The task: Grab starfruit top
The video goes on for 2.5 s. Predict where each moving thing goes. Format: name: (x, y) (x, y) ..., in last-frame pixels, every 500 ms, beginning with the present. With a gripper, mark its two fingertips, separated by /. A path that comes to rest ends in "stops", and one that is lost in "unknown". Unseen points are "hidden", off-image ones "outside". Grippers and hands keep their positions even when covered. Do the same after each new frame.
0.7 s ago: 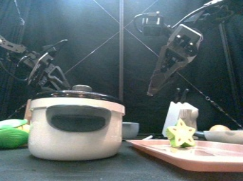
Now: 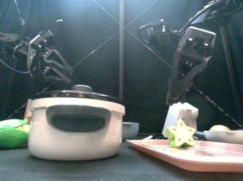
left gripper: (72, 72)/(69, 82) (64, 57)/(65, 71) (60, 61)/(64, 76) (63, 63)/(67, 78) stops
right gripper: (169, 105)/(172, 104) (180, 118)/(184, 116) (173, 128)/(182, 125) (174, 134)/(181, 130) (175, 136)/(181, 132) (175, 137)/(179, 134)

